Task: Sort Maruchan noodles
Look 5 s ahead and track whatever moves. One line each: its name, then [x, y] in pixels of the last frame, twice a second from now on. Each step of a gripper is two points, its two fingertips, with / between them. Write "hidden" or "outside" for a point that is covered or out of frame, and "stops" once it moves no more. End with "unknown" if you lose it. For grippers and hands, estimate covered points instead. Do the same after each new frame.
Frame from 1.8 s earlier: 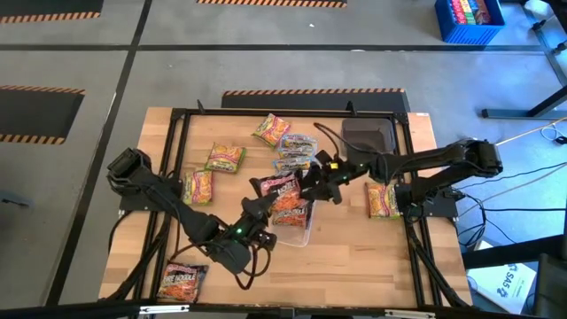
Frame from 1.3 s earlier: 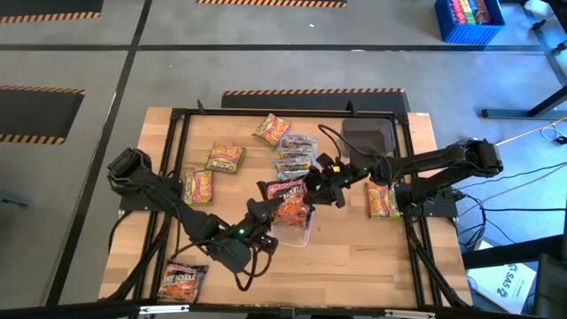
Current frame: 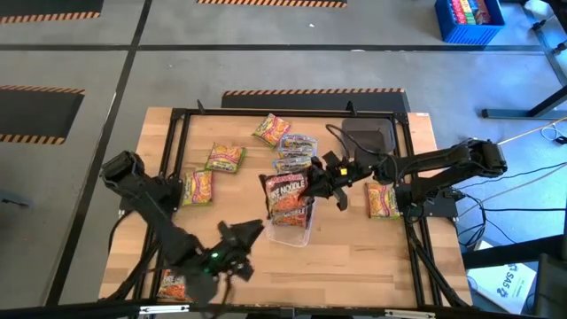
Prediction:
black Fire Noodle packet: [286, 193] [289, 217] [291, 237] [291, 241] [291, 238] [291, 234] [293, 225] [293, 220] [293, 218] [292, 221] [290, 227]
robot's left gripper: [263, 219]/[265, 223] [259, 232]/[260, 243] [273, 231]/[273, 242] [292, 225]/[288, 246] [296, 235]/[291, 255] [294, 237]/[291, 248] [287, 221]/[285, 230] [289, 214]/[287, 223] stops
robot's right gripper: [299, 193]/[298, 192] [302, 225]/[302, 224] [302, 238]/[302, 237] [304, 247]/[304, 245] [304, 247]/[303, 246] [303, 241]/[303, 236] [317, 235]/[321, 222] stops

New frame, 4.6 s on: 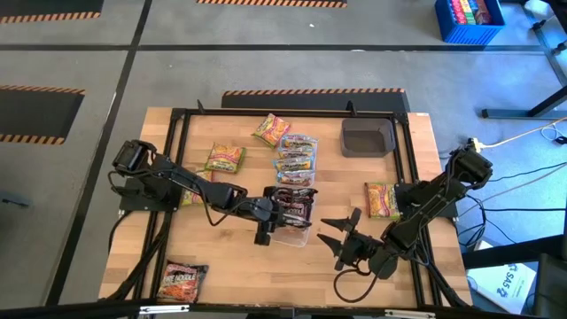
black Fire Noodle packet: [183, 282] [183, 282] [183, 282] [183, 282] [183, 282] [183, 282] hidden hidden [283, 267] [280, 269] [281, 271]
robot's left gripper: [287, 217]/[286, 225] [289, 213]/[288, 226] [278, 214]/[277, 228] [248, 220]/[247, 235] [249, 242]/[246, 258] [207, 274]/[209, 287] [177, 280]/[181, 293] [225, 268]/[224, 282] [270, 263]/[268, 277] [275, 266]/[272, 280] [265, 270]/[262, 284]
robot's right gripper: [318, 235]/[321, 222] [318, 235]/[321, 222] [318, 235]/[321, 222] [312, 239]/[315, 225] [309, 241]/[310, 227] [309, 241]/[310, 227] [309, 244]/[310, 230] [309, 245]/[310, 230] [309, 250]/[309, 235] [317, 275]/[314, 262] [310, 271]/[314, 257]

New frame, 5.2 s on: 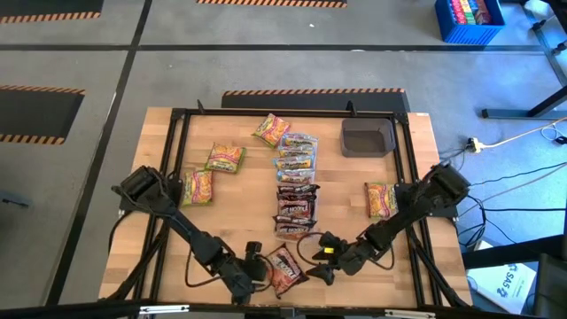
black Fire Noodle packet: [283, 271] [293, 271] [297, 270] [297, 269] [297, 260] [295, 228] [296, 231] [299, 233] [301, 236] [303, 238] [306, 240]
robot's left gripper: [268, 270]/[265, 284] [279, 268]/[278, 282] [282, 265]/[281, 279] [273, 274]/[270, 288] [264, 277]/[260, 292] [264, 275]/[260, 289] [264, 275]/[260, 289] [265, 273]/[261, 288] [265, 273]/[261, 288] [266, 274]/[263, 288] [267, 237]/[269, 250]
robot's right gripper: [305, 272]/[311, 259] [302, 273]/[308, 262] [289, 281]/[295, 268] [296, 283]/[297, 278] [298, 269]/[298, 262] [299, 233]/[299, 226] [302, 240]/[301, 234] [303, 245]/[302, 238] [305, 245]/[305, 237] [308, 248]/[307, 230] [339, 171]/[349, 160]

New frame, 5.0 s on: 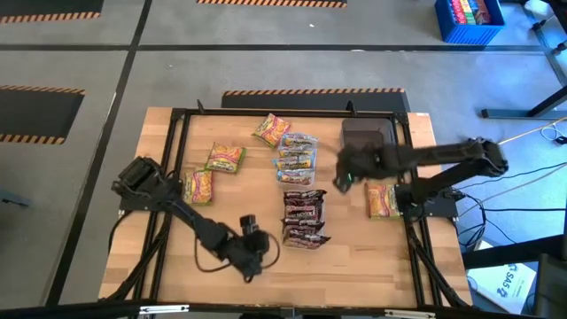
green and pink noodle packet: [383, 200] [383, 200] [383, 200] [383, 200] [383, 200] [383, 200] [383, 200] [381, 205] [362, 242] [340, 273] [312, 273]
robot's left gripper: [267, 237]/[269, 250] [274, 213]/[276, 225] [275, 212]/[277, 224] [275, 215]/[275, 227] [275, 214]/[275, 226] [276, 211]/[276, 224] [278, 221]/[277, 234] [280, 236]/[278, 250] [279, 238]/[278, 251] [273, 252]/[271, 266] [275, 259]/[274, 273]
robot's right gripper: [339, 171]/[349, 160] [340, 132]/[349, 128] [343, 138]/[348, 135] [360, 157]/[360, 156] [371, 154]/[372, 152] [373, 163]/[376, 157] [383, 195]/[386, 191] [377, 204]/[377, 203] [360, 243]/[360, 243] [342, 279]/[342, 278] [305, 276]/[305, 276]

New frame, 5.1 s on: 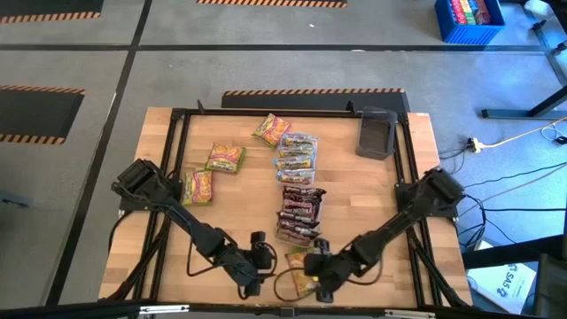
green and pink noodle packet: [307, 272] [307, 270] [307, 270] [307, 271] [307, 272] [306, 271] [307, 272] [316, 266] [339, 204] [361, 142] [373, 118]
robot's left gripper: [277, 260]/[276, 274] [287, 264]/[286, 278] [287, 265]/[287, 279] [290, 269]/[290, 283] [292, 265]/[292, 279] [291, 267]/[291, 280] [293, 268]/[292, 282] [271, 282]/[268, 296] [251, 274]/[246, 288] [254, 241]/[249, 254] [259, 225]/[255, 239]
robot's right gripper: [305, 277]/[305, 276] [332, 265]/[332, 265] [326, 264]/[326, 264] [319, 268]/[325, 259] [311, 273]/[317, 264] [297, 281]/[301, 268] [299, 274]/[303, 265] [311, 280]/[311, 275] [327, 207]/[328, 202] [364, 130]/[367, 125] [375, 123]/[378, 118]

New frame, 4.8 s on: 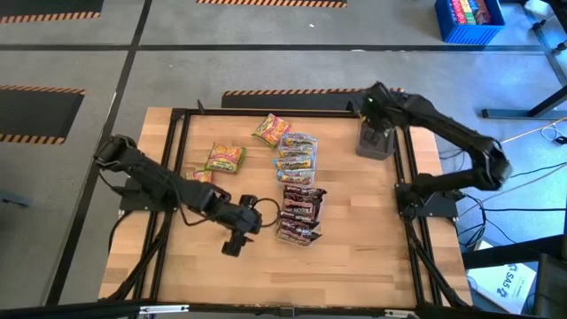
green and pink noodle packet: [370, 113] [375, 123] [372, 126] [362, 121] [358, 121] stops
green and pink noodle packet: [198, 188] [198, 188] [198, 188] [198, 188] [198, 188] [198, 188] [198, 188] [198, 188] [200, 189] [213, 210] [227, 230]
dark grey plastic container: [377, 134] [375, 134] [370, 133] [362, 134] stops
robot's left gripper: [258, 228]/[253, 242] [259, 226]/[254, 240] [261, 227]/[256, 240] [262, 227]/[257, 241] [263, 227]/[258, 241] [262, 227]/[258, 241] [258, 216]/[256, 230] [201, 177]/[210, 185] [194, 180]/[202, 188] [211, 200]/[214, 212] [232, 234]/[231, 246]
robot's right gripper: [374, 122]/[377, 118] [377, 124]/[379, 119] [366, 130]/[367, 125] [356, 126]/[356, 121] [352, 125]/[353, 117] [356, 123]/[360, 112] [353, 143]/[358, 133] [328, 185]/[331, 174] [327, 202]/[329, 191] [328, 216]/[329, 204] [332, 252]/[331, 241]

